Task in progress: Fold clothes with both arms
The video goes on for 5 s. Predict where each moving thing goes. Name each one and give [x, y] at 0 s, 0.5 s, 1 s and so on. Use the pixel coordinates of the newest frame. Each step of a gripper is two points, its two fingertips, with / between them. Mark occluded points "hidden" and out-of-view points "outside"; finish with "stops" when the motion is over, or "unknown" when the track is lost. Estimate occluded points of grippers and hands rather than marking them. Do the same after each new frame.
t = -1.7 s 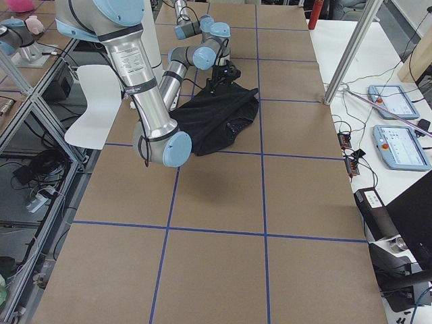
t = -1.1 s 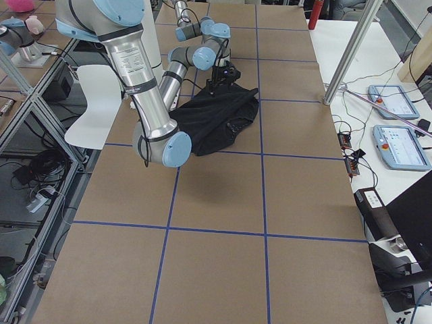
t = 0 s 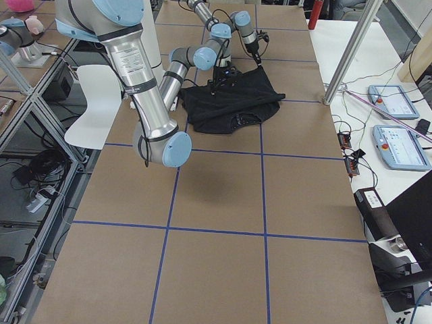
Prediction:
black t-shirt: [234, 103] [250, 99] [252, 99] [252, 99] [252, 99] [252, 99] [252, 99] [252, 99] [251, 100] [248, 100] [246, 101]
robot's left gripper: [264, 69]/[264, 69] [289, 74]/[289, 74] [295, 66]/[296, 70] [271, 48]/[273, 53] [257, 38]/[258, 41] stops
robot's right gripper: [230, 91]/[215, 98] [230, 90]/[216, 98] [229, 89]/[216, 97] [213, 87]/[208, 97] [204, 92]/[209, 101] [201, 92]/[207, 100] [201, 95]/[205, 100] [202, 96]/[206, 101] [202, 98]/[205, 102] [203, 102]/[203, 102] [197, 109]/[197, 109]

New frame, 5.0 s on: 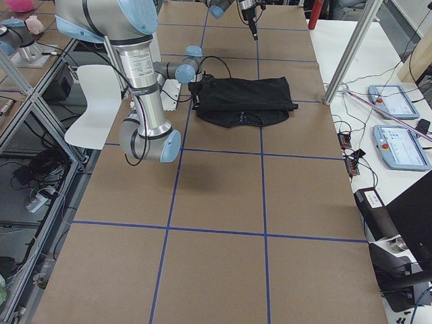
black t-shirt: [246, 101] [243, 102] [240, 102] [237, 103] [237, 103] [237, 103] [236, 103] [234, 104] stops
robot's right gripper: [197, 109]/[197, 109] [186, 111]/[186, 112] [190, 104]/[190, 111] [204, 100]/[204, 109] [205, 108]/[205, 110] [203, 108]/[204, 110] [202, 108]/[203, 111] [203, 109]/[203, 109] [199, 112]/[199, 112] [194, 114]/[194, 114] [197, 109]/[195, 114]

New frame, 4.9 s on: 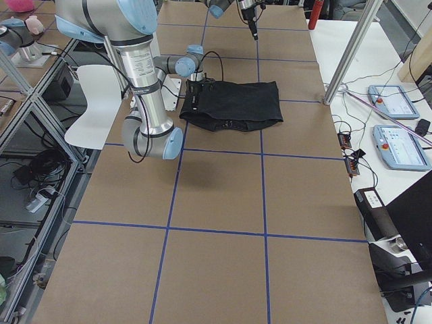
robot's left gripper: [254, 37]/[256, 40] [254, 37]/[256, 40] [254, 37]/[256, 40] [254, 37]/[256, 40] [254, 37]/[256, 40] [254, 37]/[256, 40] [254, 37]/[256, 40] [254, 36]/[256, 39] [253, 36]/[256, 39] [247, 39]/[251, 39] [226, 54]/[232, 54]
robot's right gripper: [197, 111]/[196, 114] [201, 105]/[192, 112] [204, 108]/[191, 114] [204, 112]/[190, 117] [198, 114]/[185, 119] [195, 116]/[182, 121] [193, 117]/[184, 121] [192, 118]/[188, 120] [190, 118]/[190, 118] stops

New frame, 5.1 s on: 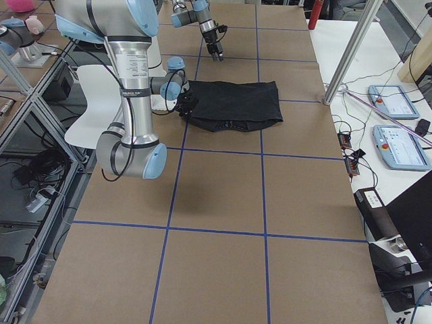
black t-shirt: [233, 105] [233, 105] [233, 105] [233, 105] [233, 105] [234, 105] [235, 104] [237, 104] [244, 104] [251, 103] [257, 103]
robot's left gripper: [219, 60]/[224, 59] [199, 71]/[203, 73] [189, 77]/[192, 79] [188, 81]/[191, 83] [188, 82]/[191, 84] [189, 83]/[189, 84] [189, 80]/[189, 80] [193, 71]/[193, 71] [217, 62]/[218, 62] [246, 65]/[246, 65] [273, 70]/[275, 71]
robot's right gripper: [189, 116]/[189, 116] [189, 116]/[189, 117] [189, 116]/[188, 116] [189, 115]/[189, 115] [189, 115]/[189, 115] [189, 116]/[189, 116] [191, 114]/[190, 114] [197, 108]/[197, 108] [215, 102]/[215, 102] [245, 103]/[245, 103] [273, 113]/[272, 114]

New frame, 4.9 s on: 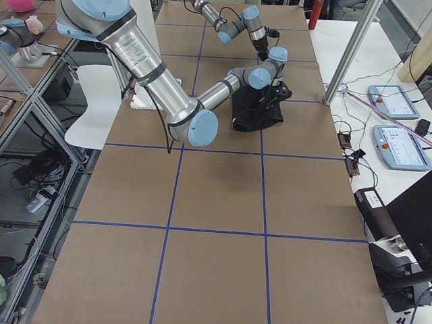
robot's left gripper: [267, 69]/[267, 69] [279, 67]/[284, 69] [280, 61]/[285, 64] [276, 52]/[278, 55] [268, 43]/[269, 46] [266, 42]/[267, 45] [265, 41]/[266, 45] [265, 41]/[265, 45] [264, 39]/[264, 43] [263, 28]/[261, 33] [260, 11]/[255, 18]
robot's right gripper: [265, 110]/[265, 110] [283, 112]/[276, 117] [290, 106]/[278, 115] [276, 98]/[266, 107] [262, 93]/[255, 102] [260, 95]/[259, 96] [271, 97]/[271, 97] [280, 97]/[280, 97] [293, 87]/[293, 87] [281, 124]/[281, 124] [261, 168]/[261, 168]

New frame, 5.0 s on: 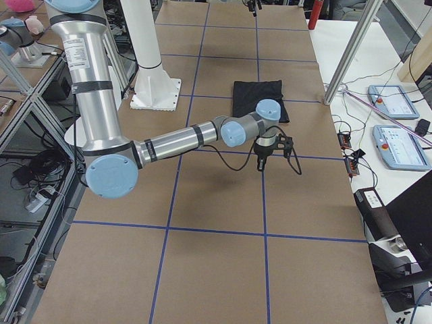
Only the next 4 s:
robot's left gripper: [260, 11]/[255, 18] outside/[247, 6] outside outside stops
robot's right gripper: [261, 168]/[261, 168] [243, 196]/[242, 210] [237, 198]/[236, 219] [237, 198]/[235, 220] [234, 201]/[232, 222] [231, 202]/[230, 224] [231, 200]/[229, 222] [234, 194]/[232, 216] [234, 194]/[232, 216]

